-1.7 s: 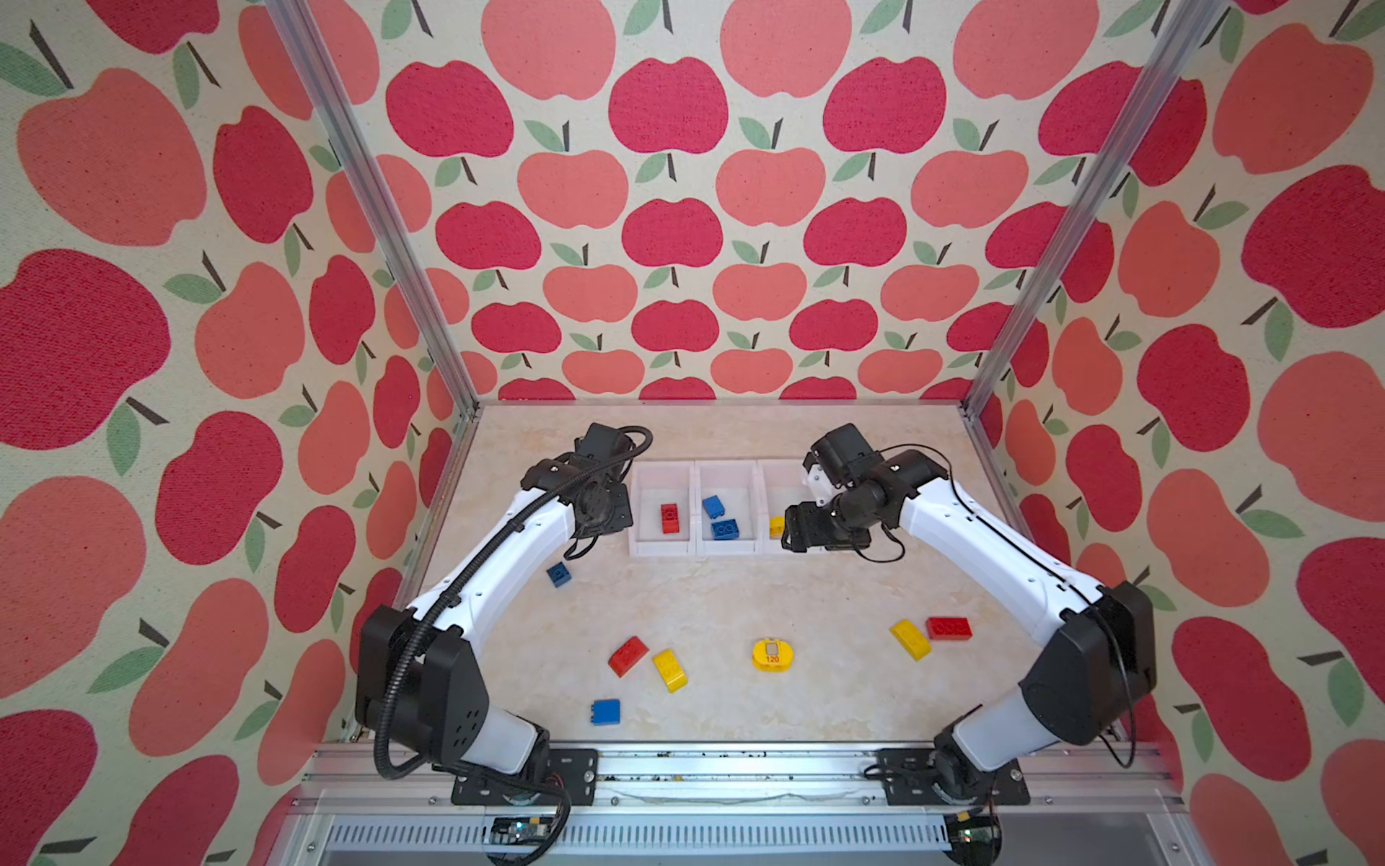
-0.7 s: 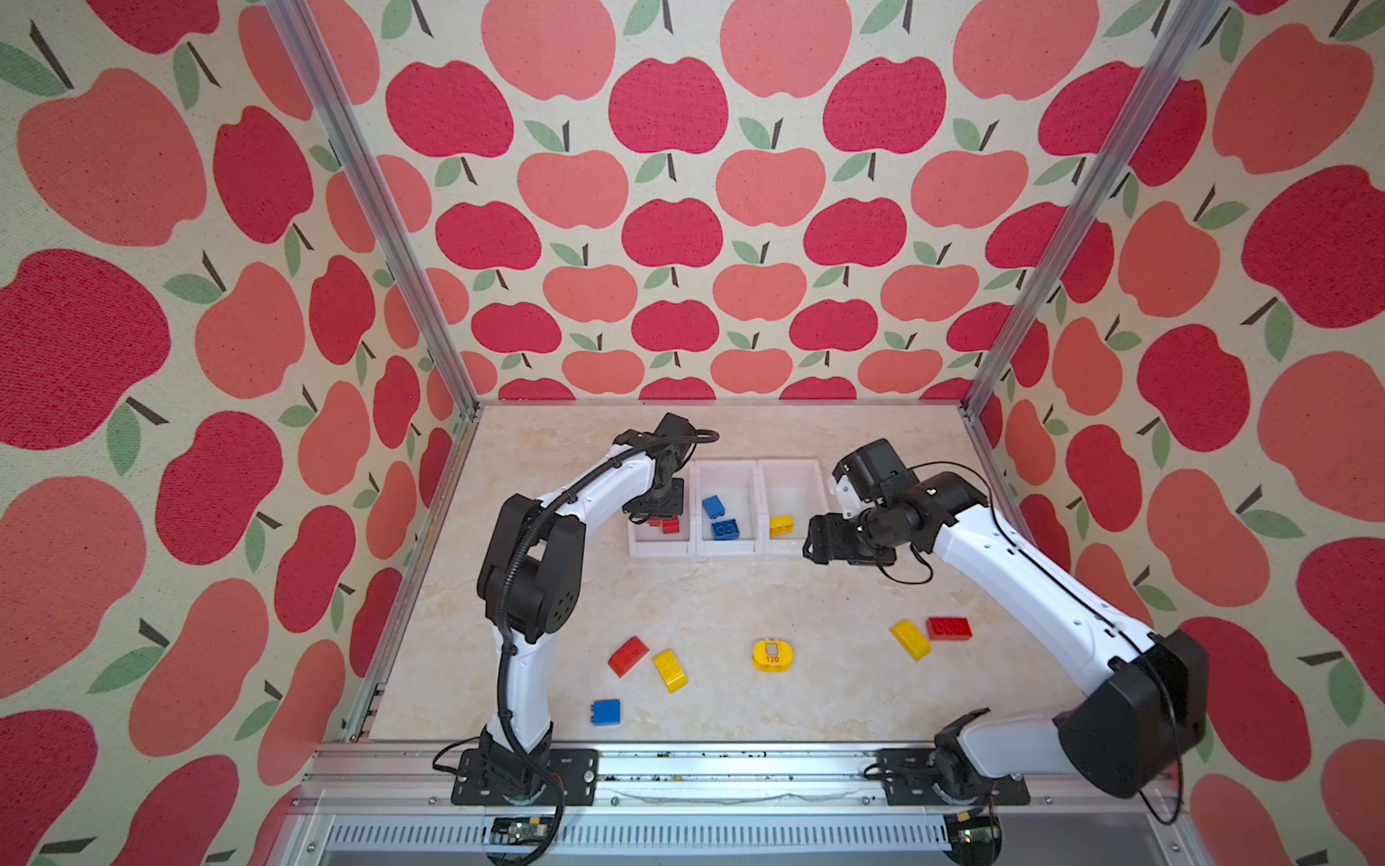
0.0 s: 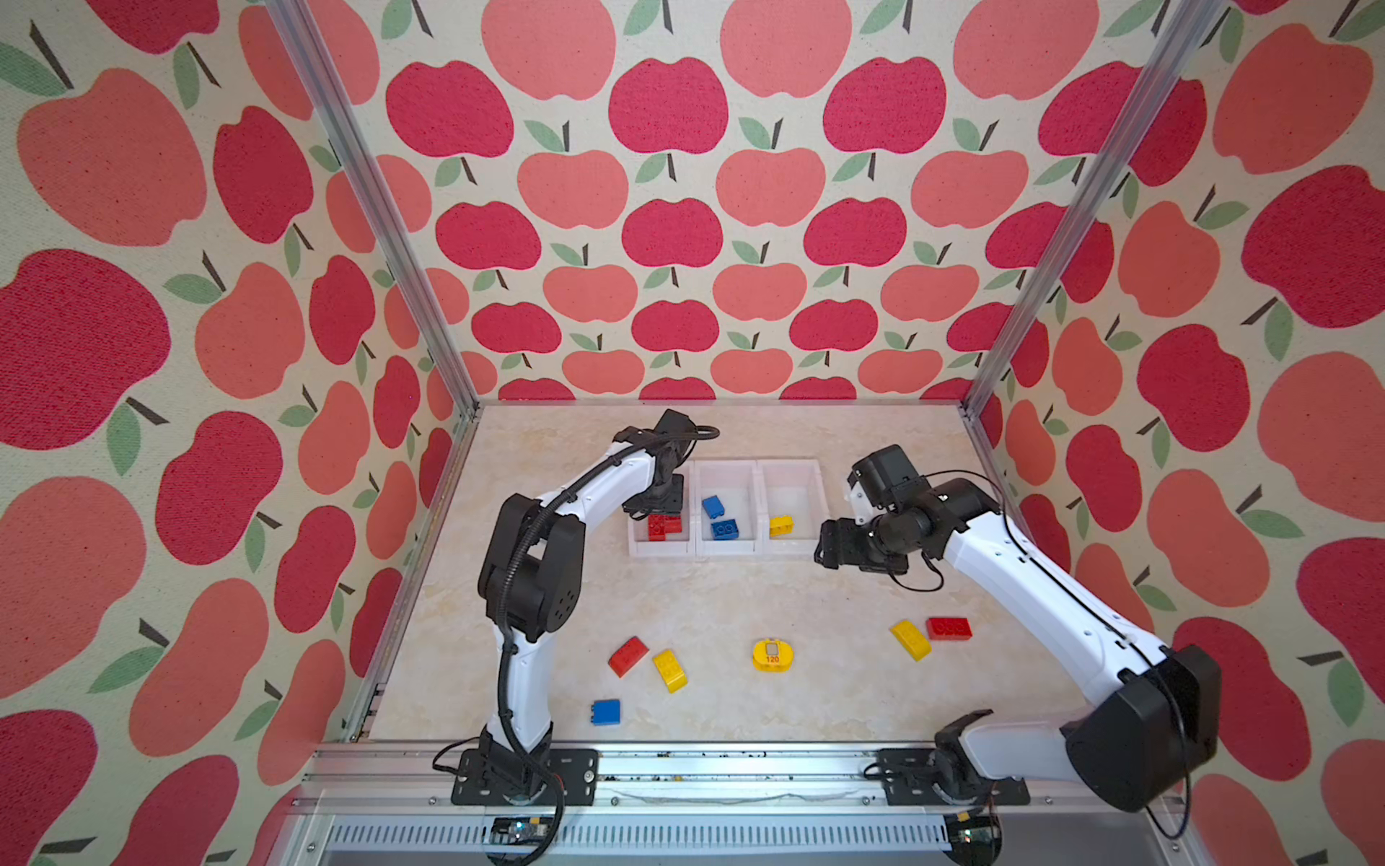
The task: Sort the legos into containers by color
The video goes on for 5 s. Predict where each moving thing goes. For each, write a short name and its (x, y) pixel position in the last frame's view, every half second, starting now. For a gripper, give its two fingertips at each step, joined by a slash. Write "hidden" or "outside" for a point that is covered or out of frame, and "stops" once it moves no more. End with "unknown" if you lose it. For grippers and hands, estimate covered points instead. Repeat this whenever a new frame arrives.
long red lego brick: (948, 628) (948, 628) (948, 628) (948, 628) (948, 628) (948, 629) (948, 628) (939, 595) (883, 549) (802, 520) (725, 506)
left gripper: (634, 515)/(673, 513) (633, 519)/(669, 514) (633, 522)/(664, 515) (632, 526)/(660, 515) (623, 526)/(654, 513) (621, 529)/(652, 516) (617, 532)/(650, 518) (601, 545)/(633, 526) (592, 558)/(625, 537) (584, 568)/(616, 546) (573, 574)/(607, 551)
right gripper: (824, 528)/(820, 565) (861, 548)/(872, 595) (898, 569)/(924, 626) (935, 589)/(976, 656) (939, 593)/(969, 649) (943, 603)/(966, 646) (947, 610)/(963, 641) (936, 579)/(954, 608) (875, 535)/(897, 555) (792, 512)/(815, 522) (714, 499)/(738, 504)

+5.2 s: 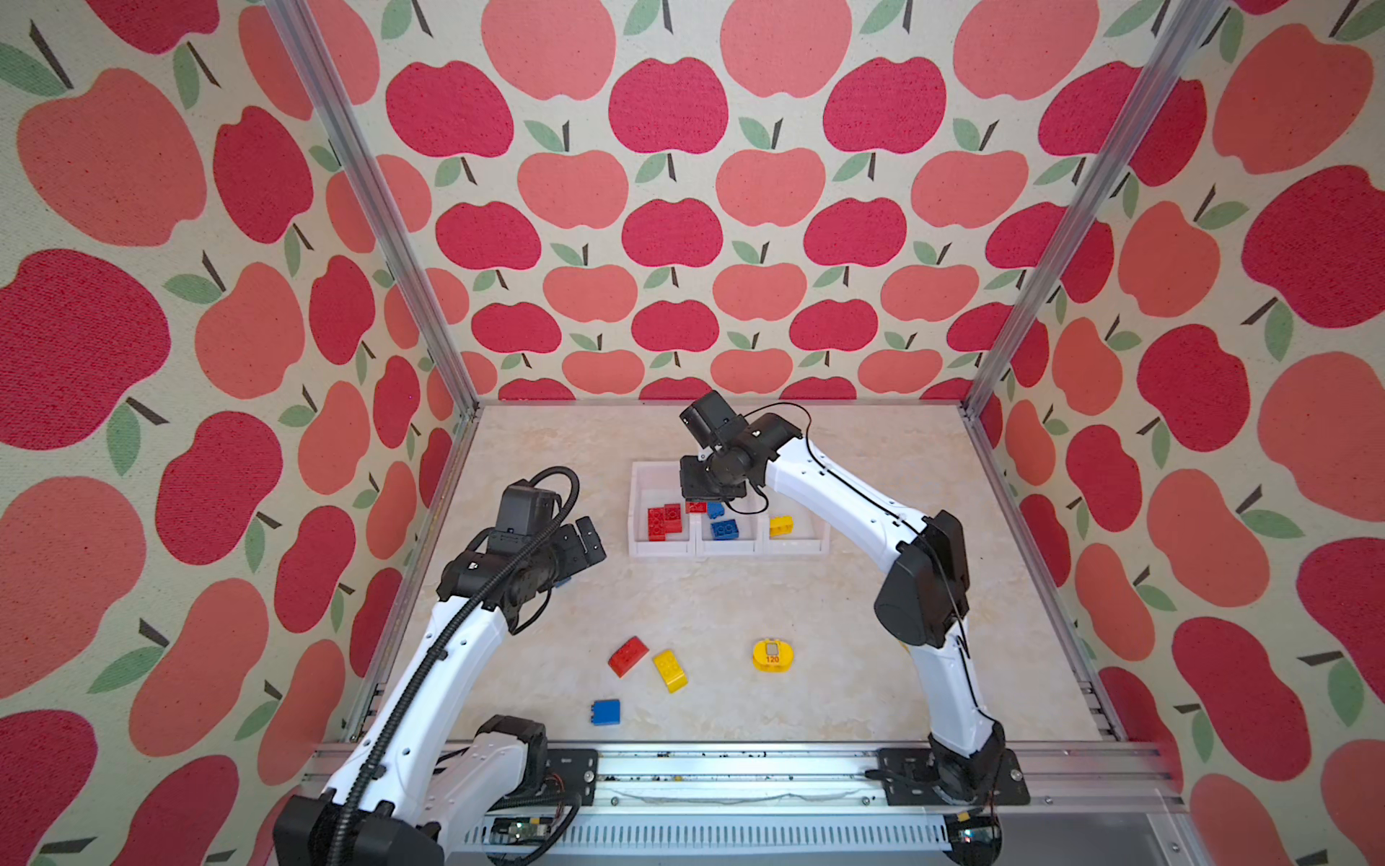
long red lego brick: (697, 502) (673, 504) stops
right gripper: (686, 496)/(710, 500) (662, 494)/(686, 498) (660, 494)/(695, 498) (660, 494)/(695, 498) (677, 511)/(712, 515) (707, 573)/(741, 588) (736, 635)/(771, 661) (741, 665)/(779, 688) (742, 669)/(781, 689) (744, 660)/(781, 675) (744, 660)/(781, 673)

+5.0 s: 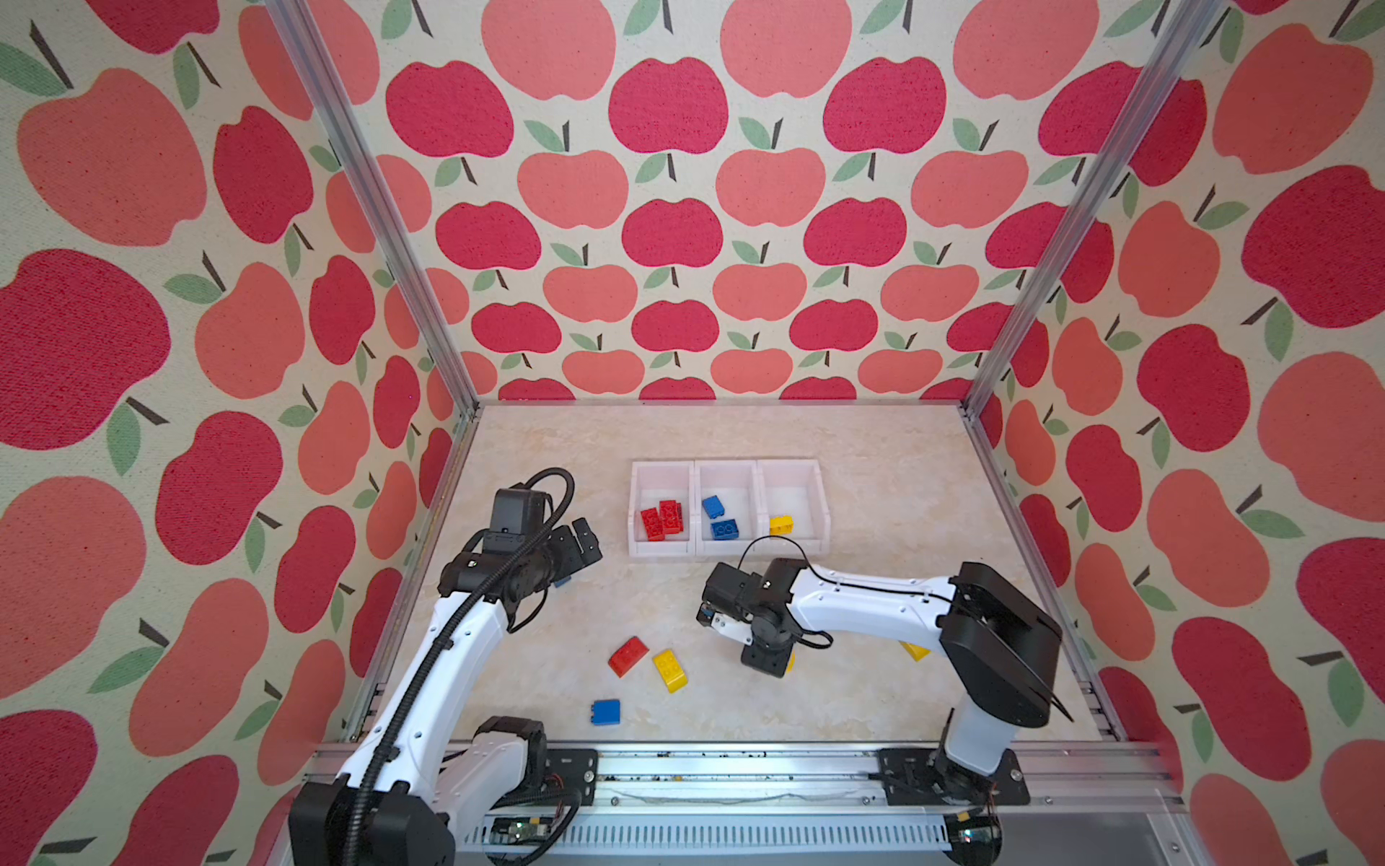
rounded yellow lego piece: (775, 654) (777, 619) (784, 536) (794, 500) stops
right gripper: (744, 660)/(781, 673) (747, 613)/(779, 634) (762, 523)/(787, 545) (773, 485)/(794, 504) (769, 483)/(791, 503) (768, 483)/(792, 502) (775, 479)/(796, 504) (800, 500)/(811, 532) (842, 541)/(847, 577) (869, 582)/(893, 616) (872, 620)/(946, 641)

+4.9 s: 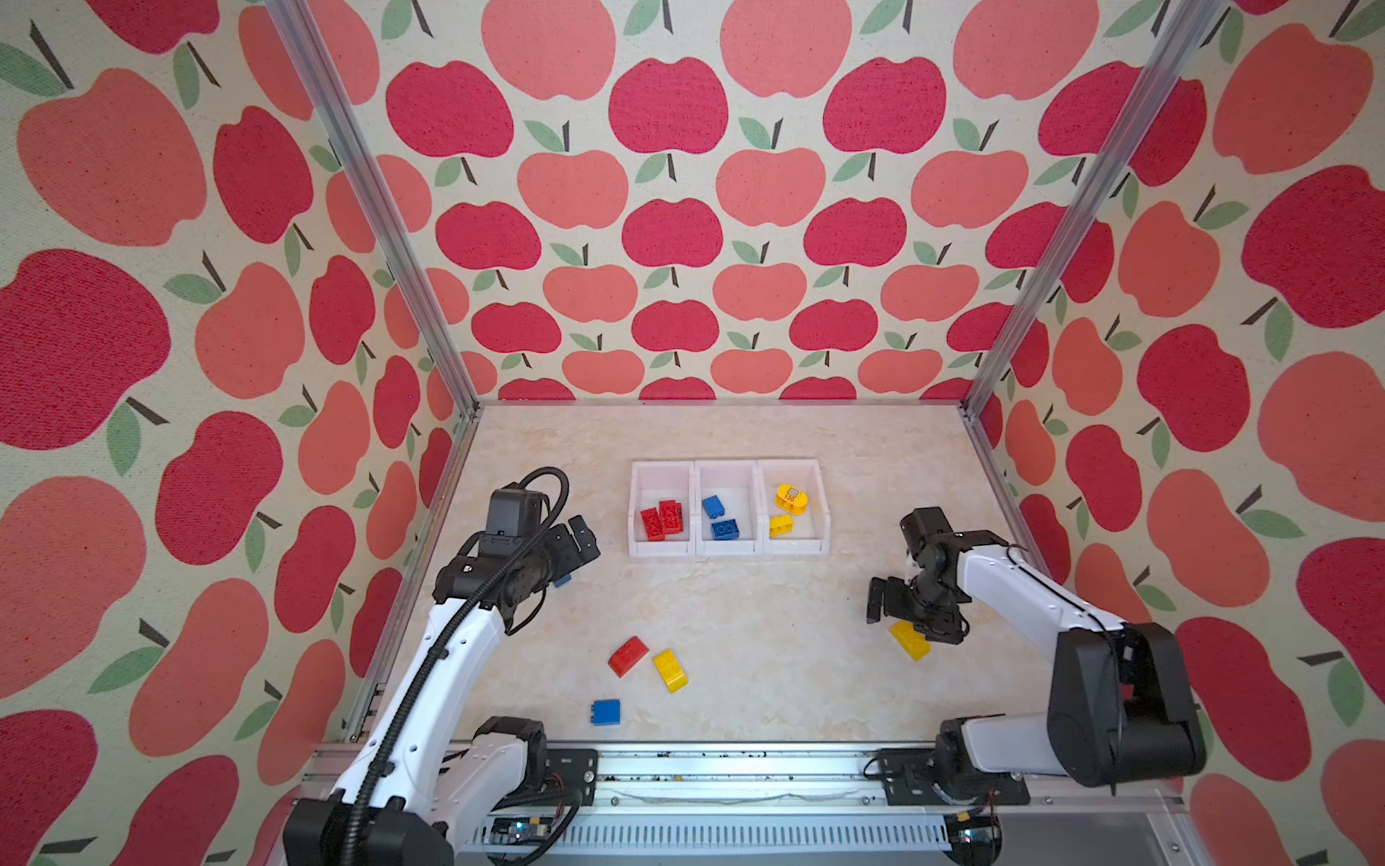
long yellow lego brick: (911, 639) (905, 641) (894, 644) (892, 645) (858, 594) (825, 542) (810, 521) stops
right gripper: (872, 619)/(948, 641) (872, 621)/(937, 641) (876, 632)/(913, 641) (876, 634)/(907, 641) (843, 585)/(872, 589) (810, 535)/(838, 536) (795, 515)/(823, 514) stops

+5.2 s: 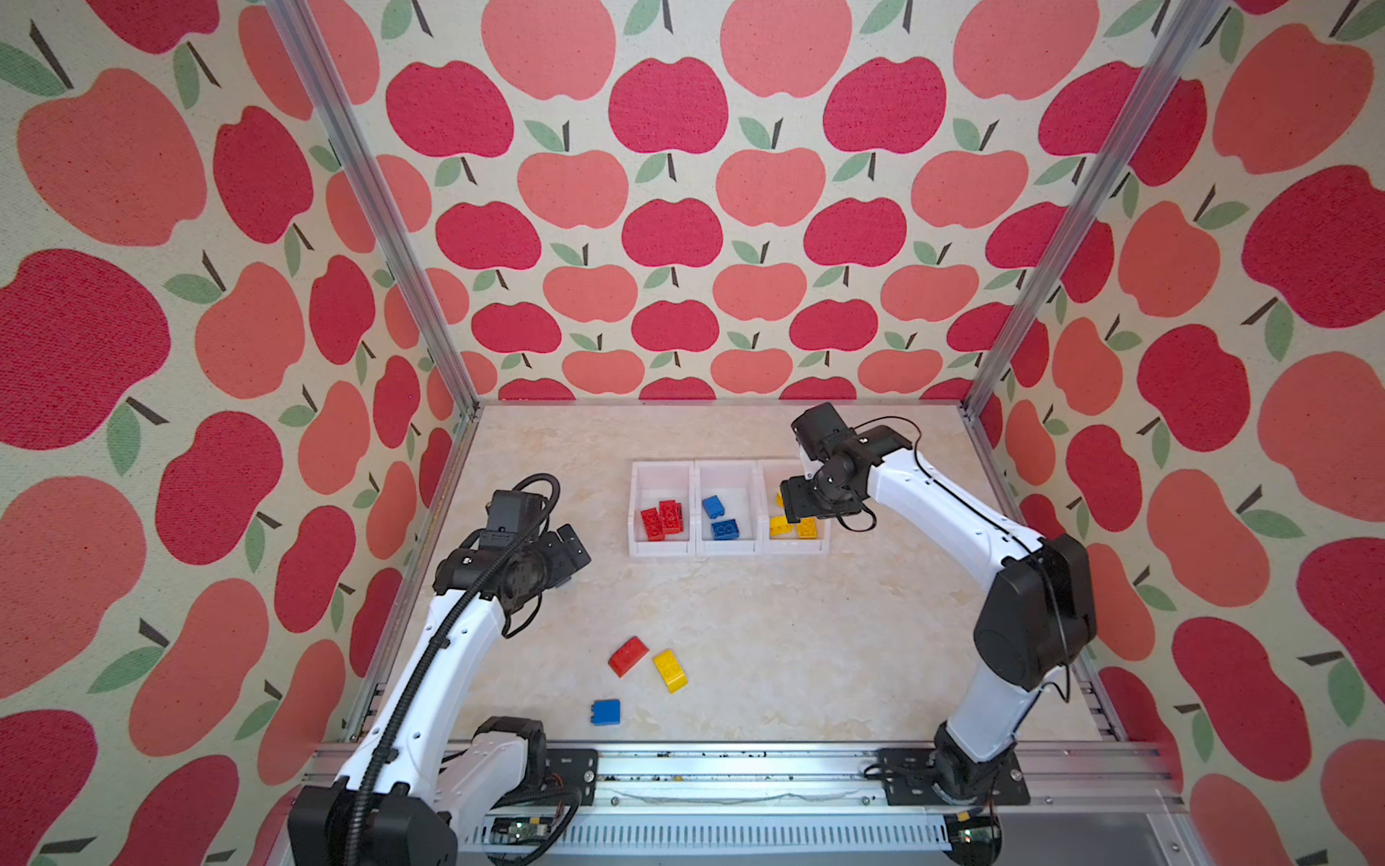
small blue lego brick: (558, 574) (558, 574) (558, 574) (558, 574) (559, 574) (561, 574) (565, 570) (581, 545) hidden hidden hidden
left gripper: (552, 585)/(589, 559) (537, 582)/(584, 552) (525, 586)/(581, 551) (532, 581)/(582, 552) (536, 580)/(581, 555) (542, 580)/(578, 559) (550, 577)/(578, 560) (570, 552)/(594, 540) (621, 517)/(643, 511) (668, 506)/(690, 502) (711, 496)/(733, 494)
right gripper: (790, 517)/(827, 515) (807, 513)/(811, 548) (820, 525)/(822, 561) (828, 530)/(828, 567) (829, 530)/(830, 567) (830, 529)/(832, 567) (831, 530)/(833, 569) (835, 541)/(835, 580) (835, 543)/(835, 585) (842, 542)/(841, 583) (850, 541)/(848, 580)

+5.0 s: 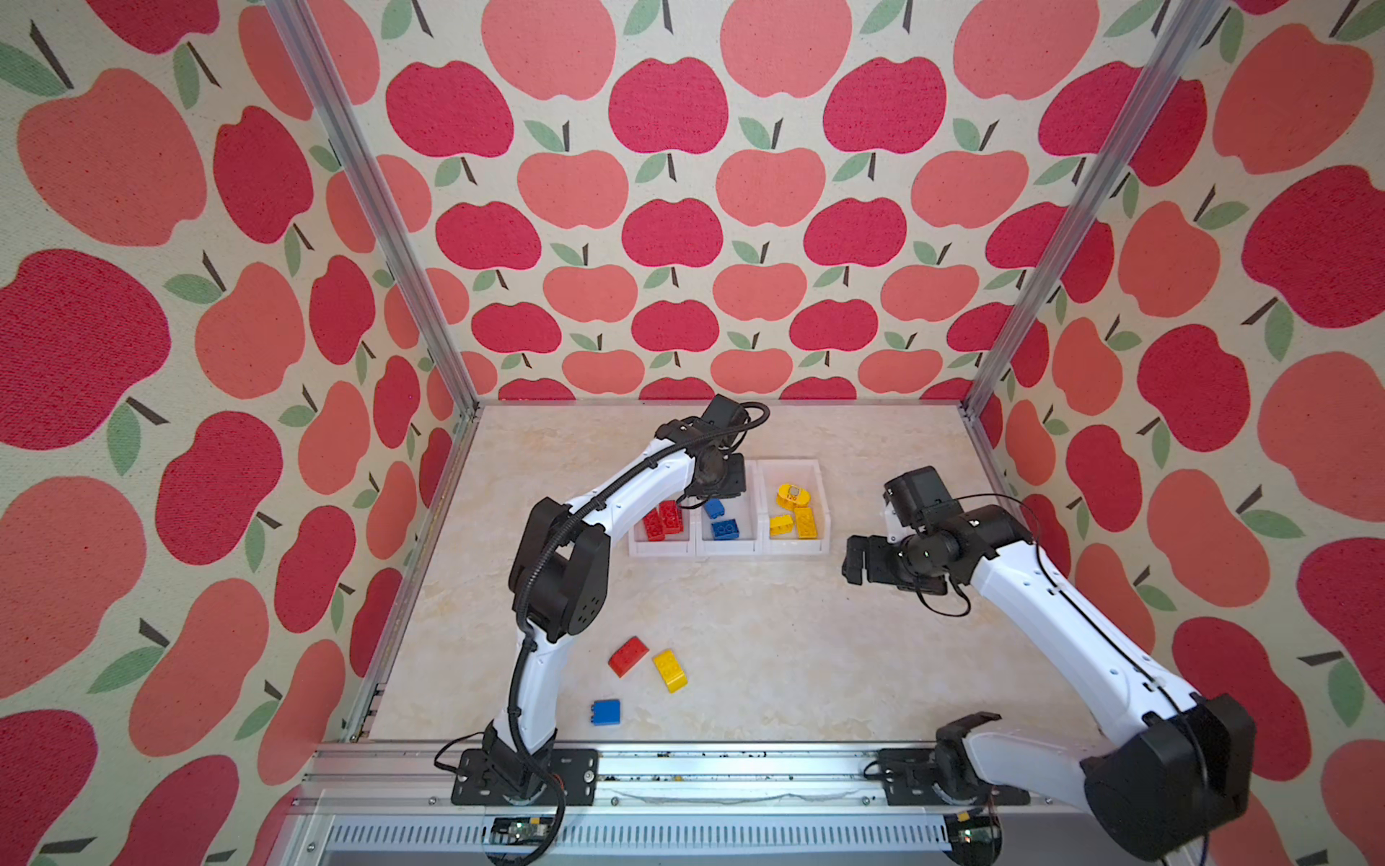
left gripper: (714, 496)/(736, 494) (714, 494)/(747, 489) (714, 496)/(751, 491) (685, 544)/(724, 543) (656, 591)/(697, 594) (620, 635)/(668, 640) (612, 648)/(661, 656) (610, 652)/(660, 660) (610, 654)/(658, 662) stops
right gripper: (851, 541)/(848, 580) (859, 539)/(855, 578) (857, 539)/(853, 578) (855, 545)/(851, 584) (853, 552)/(849, 591) (842, 560)/(838, 599) stops

